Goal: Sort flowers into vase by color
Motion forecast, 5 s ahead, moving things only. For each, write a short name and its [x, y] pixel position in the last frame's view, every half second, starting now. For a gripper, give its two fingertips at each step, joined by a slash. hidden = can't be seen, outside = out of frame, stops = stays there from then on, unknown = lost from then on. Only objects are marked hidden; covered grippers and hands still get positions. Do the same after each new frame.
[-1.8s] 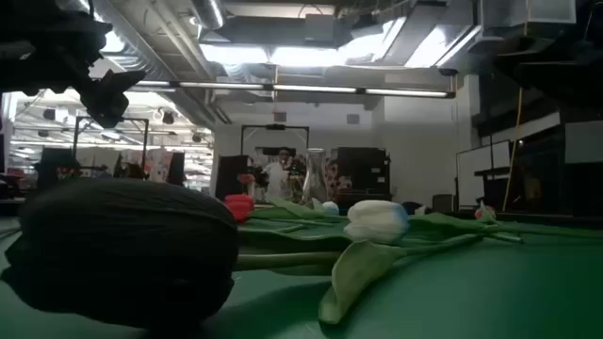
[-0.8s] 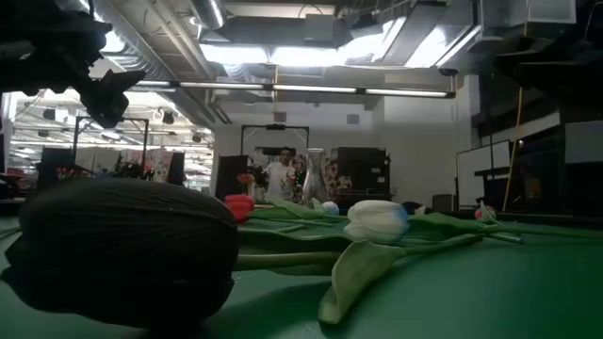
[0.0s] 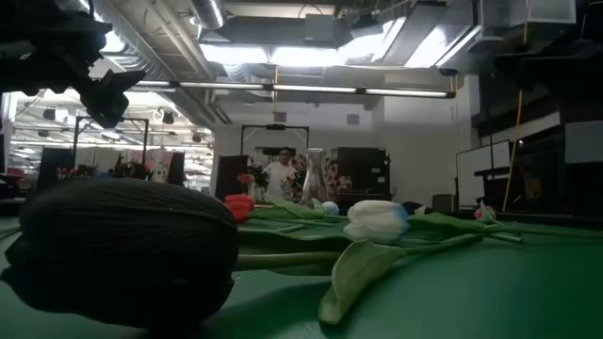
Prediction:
left gripper: [113, 26]/[147, 73] [129, 17]/[154, 67] [144, 28]/[160, 74] [156, 35]/[164, 79] [154, 27]/[161, 72] outside [179, 0]/[184, 0] [179, 0]/[182, 0] [178, 0]/[181, 0] [179, 0]/[183, 5] [179, 0]/[183, 6]
right gripper: [492, 58]/[509, 75] [468, 89]/[482, 75] [467, 93]/[475, 78] [465, 95]/[468, 81] [465, 92]/[468, 78] [468, 69]/[477, 53] outside [486, 73]/[514, 61] [479, 115]/[505, 104] [502, 176]/[542, 177] [488, 207]/[535, 209]

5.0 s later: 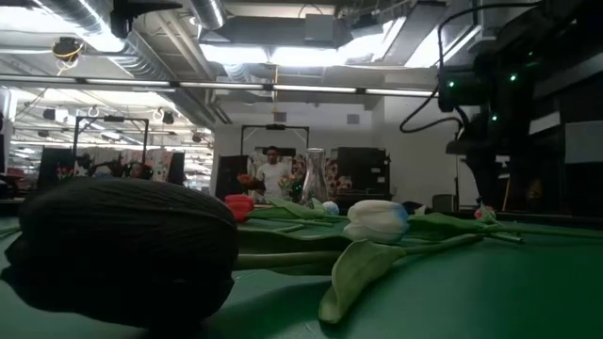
red tulip: [514, 218] [511, 218] [498, 216] [472, 211] [427, 157] [370, 69] [332, 65] [320, 80] [317, 93] [313, 106] [311, 119]
left gripper: [179, 0]/[183, 6] [180, 0]/[183, 8] [181, 0]/[182, 11] [181, 0]/[181, 15] [181, 0]/[179, 21] [181, 0]/[177, 27] [181, 0]/[174, 36] [182, 4]/[172, 41] [181, 7]/[170, 43] [181, 9]/[170, 44] [180, 14]/[168, 48]
right gripper: [488, 207]/[535, 209] [478, 217]/[515, 217] [469, 220]/[494, 220] [461, 213]/[472, 213] [424, 159]/[428, 158] [367, 74]/[370, 69] [331, 64]/[332, 59] [317, 80]/[319, 75] [314, 95]/[316, 90] [310, 106]/[312, 102] [307, 108]/[309, 102]

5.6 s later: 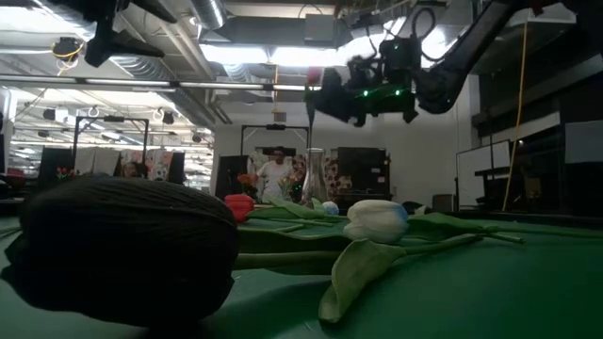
red tulip: [311, 135] [318, 141] stops
red tulip: [300, 215] [300, 215] [300, 215] [300, 215] [300, 215] [300, 215] [305, 191] [311, 161] [315, 90] [320, 37] [327, 59]
left gripper: [177, 22]/[165, 55] [175, 28]/[162, 61] [174, 32]/[161, 64] [175, 35]/[162, 66] [173, 39]/[159, 69] [171, 43]/[157, 73] [171, 43]/[156, 73] [171, 43]/[156, 73] [171, 44]/[156, 74] [170, 46]/[155, 75] [169, 51]/[152, 78]
right gripper: [305, 104]/[309, 92] [348, 91]/[353, 82] [387, 94]/[394, 65] [351, 128]/[358, 114] [317, 171]/[326, 167] [322, 214]/[331, 213] [320, 198]/[327, 198] [315, 169]/[319, 169] [315, 85]/[318, 83] [316, 25]/[319, 21] [322, 55]/[326, 50]

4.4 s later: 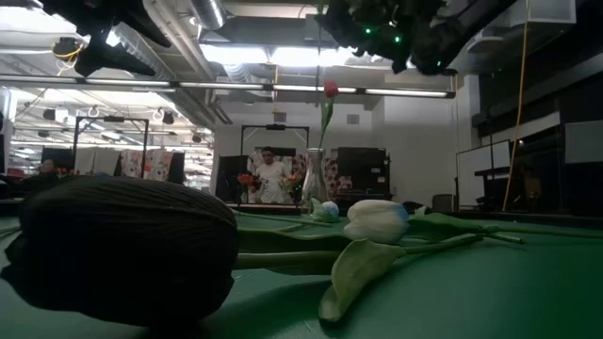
red tulip: [318, 33] [326, 54] [330, 76] [323, 92] [317, 103] [314, 109] [307, 130] [302, 135] stops
left gripper: [171, 45]/[155, 74] [169, 50]/[153, 78] [168, 54]/[151, 80] [168, 54]/[151, 80] [168, 54]/[151, 80] [168, 54]/[151, 80] [168, 59]/[154, 81] [171, 77]/[161, 95] [168, 121]/[146, 120] [157, 183]/[125, 180] [146, 218]/[87, 220]
right gripper: [315, 19]/[318, 15] [321, 49]/[324, 44] [325, 77]/[329, 72] [318, 92]/[322, 88] [312, 102]/[316, 99] [308, 107]/[314, 104] [306, 102]/[318, 102] [305, 98]/[318, 100] stops

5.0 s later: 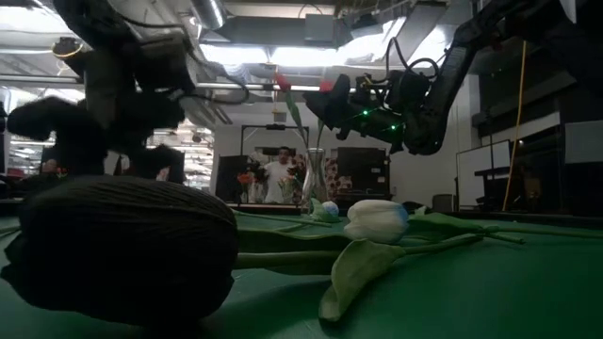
red tulip: [118, 219] [140, 216] [162, 212] [187, 196] [253, 130] [262, 49] [269, 30] [281, 27] [293, 24] [305, 24] [312, 26]
left gripper: [146, 218]/[87, 220] [139, 217]/[104, 218] [132, 215]/[121, 216] [164, 199]/[157, 200] [238, 140]/[232, 142] [266, 42]/[264, 47] [278, 18]/[276, 24] [289, 15]/[287, 20] [299, 12]/[298, 17] [311, 11]/[309, 15] [319, 11]/[317, 16]
right gripper: [303, 94]/[318, 99] [303, 94]/[318, 99] [303, 94]/[318, 99] [308, 73]/[317, 82] [324, 19]/[329, 31] [335, 2]/[341, 11] [328, 4]/[334, 13] [317, 10]/[324, 18] [306, 15]/[313, 23] [302, 21]/[311, 27] [303, 30]/[311, 34]

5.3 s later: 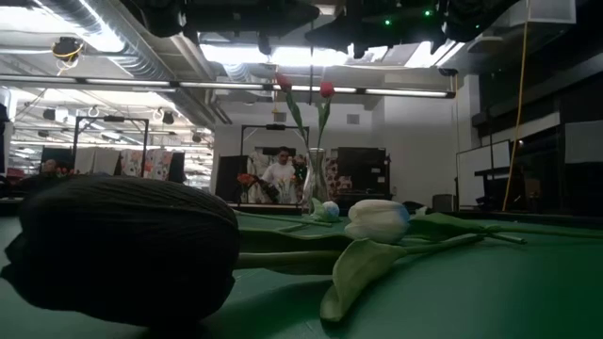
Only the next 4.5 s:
red tulip: [313, 27] [317, 38] [321, 48] [320, 60] [337, 67] [343, 77] [335, 87] [328, 95] [324, 111] [323, 130]
left gripper: [320, 10]/[318, 16] [307, 23]/[303, 32] [293, 35]/[288, 48] [287, 41]/[281, 56] [286, 44]/[279, 61] [286, 44]/[279, 60] [286, 44]/[279, 60] [286, 45]/[279, 61] [284, 48]/[278, 64] [282, 52]/[277, 68]
right gripper: [304, 35]/[311, 38] [310, 44]/[315, 47] [316, 53]/[320, 56] [312, 74]/[315, 76] [326, 82]/[329, 85] [331, 91]/[334, 94] [322, 105]/[325, 108] [315, 115]/[318, 118] [313, 117]/[319, 121] [312, 111]/[322, 118]

